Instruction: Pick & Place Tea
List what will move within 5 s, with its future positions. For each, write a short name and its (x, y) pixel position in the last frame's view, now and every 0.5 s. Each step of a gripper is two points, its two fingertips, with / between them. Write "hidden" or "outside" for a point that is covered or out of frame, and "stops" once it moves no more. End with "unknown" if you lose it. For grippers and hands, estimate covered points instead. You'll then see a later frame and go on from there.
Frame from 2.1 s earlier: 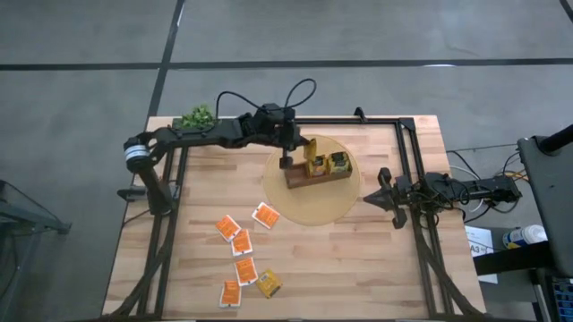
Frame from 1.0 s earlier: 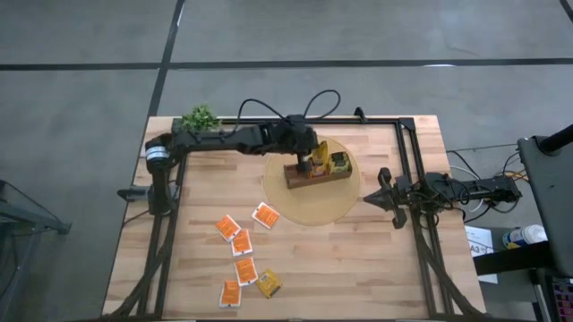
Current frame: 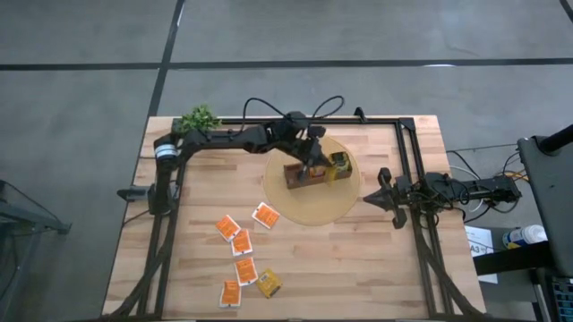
yellow tea bag: (330, 173) (330, 169) (311, 170) (298, 161) (298, 152) (298, 151) (293, 163) (284, 169) (275, 174) (265, 180) (260, 182)
robot's left gripper: (330, 164)/(330, 164) (331, 160)/(331, 160) (310, 162)/(310, 162) (297, 148)/(297, 148) (298, 141)/(298, 141) (298, 144)/(298, 144) (296, 150)/(296, 150) (290, 157)/(290, 157) (281, 165)/(281, 165) (270, 174)/(270, 174) (268, 174)/(268, 174)
robot's right gripper: (363, 199)/(363, 199) (363, 199)/(363, 199) (363, 199)/(363, 199) (363, 199)/(363, 199) (363, 197)/(363, 197) (369, 183)/(369, 182) (380, 153)/(380, 153) (382, 148)/(381, 148) (357, 156)/(353, 148) (322, 161)/(313, 150) (295, 159)/(284, 147)

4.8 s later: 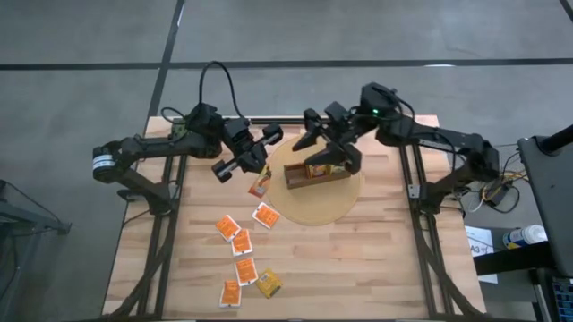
yellow tea bag: (261, 182) (260, 182) (260, 187) (261, 189) (266, 189) (270, 189) (272, 189) (271, 186) (277, 157) (268, 152) (260, 147)
robot's left gripper: (269, 174)/(269, 174) (268, 175)/(268, 175) (266, 178)/(266, 178) (264, 186)/(264, 186) (275, 183)/(275, 183) (277, 181)/(277, 181) (279, 179)/(279, 179) (278, 177)/(278, 177) (281, 148)/(281, 148) (261, 140)/(261, 140) (262, 135)/(262, 135)
robot's right gripper: (306, 160)/(295, 148) (288, 160)/(276, 148) (287, 160)/(274, 148) (291, 168)/(280, 157) (299, 167)/(289, 155) (300, 176)/(289, 163) (295, 173)/(286, 162) (295, 172)/(286, 161) (305, 164)/(295, 152) (305, 139)/(293, 129) (290, 143)/(279, 135)

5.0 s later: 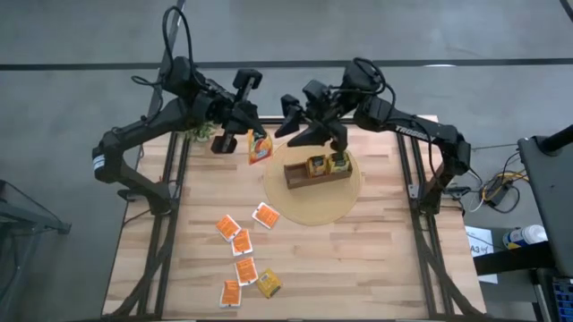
yellow tea bag: (260, 147) (262, 144) (265, 142) (270, 141) (274, 143) (280, 148) (280, 145) (281, 138) stops
robot's left gripper: (262, 135)/(262, 135) (264, 131)/(264, 131) (267, 131)/(267, 131) (272, 130)/(272, 130) (275, 128)/(275, 128) (281, 112)/(276, 121) (273, 103)/(269, 116) (274, 116)/(271, 126) (273, 125)/(273, 135) (279, 125)/(280, 135) (278, 127)/(279, 134)
robot's right gripper: (290, 143)/(279, 135) (282, 146)/(271, 138) (282, 145)/(271, 138) (280, 147)/(273, 142) (278, 146)/(277, 145) (282, 150)/(282, 150) (282, 149)/(282, 149) (280, 140)/(280, 139) stops

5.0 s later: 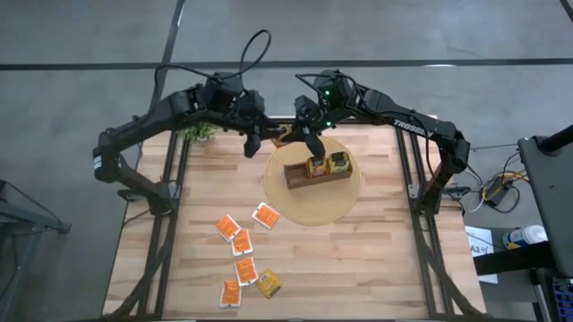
yellow tea bag: (282, 135) (282, 134) (289, 138) (295, 142) (303, 150) (311, 158) (319, 166) stops
robot's left gripper: (278, 127)/(279, 134) (279, 131)/(279, 131) (277, 130)/(277, 131) (293, 140)/(293, 140) (316, 154)/(316, 154) (317, 162)/(317, 162) (319, 160)/(319, 160) (317, 164)/(317, 164) (318, 163)/(318, 165) (319, 158)/(320, 162) (310, 156)/(311, 160)
robot's right gripper: (282, 140)/(282, 140) (282, 139)/(282, 138) (291, 142)/(289, 133) (326, 127)/(325, 116) (335, 114)/(337, 103) (330, 119)/(332, 109) (360, 115)/(362, 104) (370, 109)/(373, 98) (368, 109)/(371, 98) stops

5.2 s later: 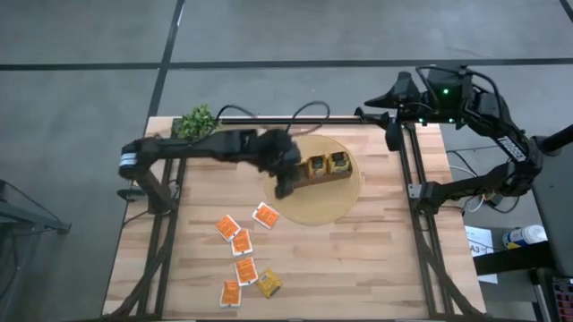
yellow tea bag: (268, 284) (268, 284) (268, 284) (268, 284) (268, 284) (267, 284) (268, 280) (276, 263) (295, 218) (305, 200) (305, 200)
robot's left gripper: (299, 174)/(300, 178) (278, 227)/(278, 232) (264, 252)/(261, 257) (267, 275)/(259, 288) (274, 279)/(266, 292) (269, 273)/(262, 286) (265, 280)/(264, 282) (274, 261)/(274, 261) (294, 210)/(294, 210) (303, 199)/(303, 199) (304, 197)/(304, 197)
robot's right gripper: (361, 117)/(364, 106) (356, 133)/(357, 123) (354, 129)/(356, 120) (354, 129)/(356, 120) (354, 134)/(356, 125) (354, 134)/(356, 124) (354, 134)/(356, 124) (357, 136)/(357, 125) (360, 157)/(357, 143) (332, 184)/(328, 171) (322, 197)/(316, 185)

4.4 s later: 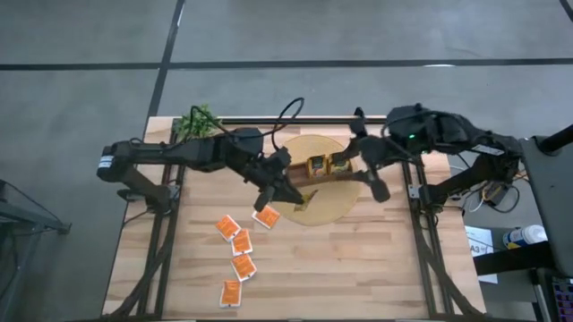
yellow tea bag: (305, 200) (305, 200) (305, 199) (304, 199) (312, 196) (315, 174) (318, 171) stops
robot's left gripper: (303, 199)/(303, 200) (304, 197)/(303, 198) (303, 197)/(303, 198) (302, 198)/(302, 199) (284, 208)/(283, 216) (282, 195)/(279, 206) (280, 188)/(278, 199) stops
robot's right gripper: (336, 179)/(332, 166) (324, 197)/(318, 184) (315, 198)/(311, 191) (315, 193)/(315, 193) (321, 192)/(321, 192) (323, 176)/(323, 176) (328, 161)/(328, 161) (322, 164)/(322, 164) stops

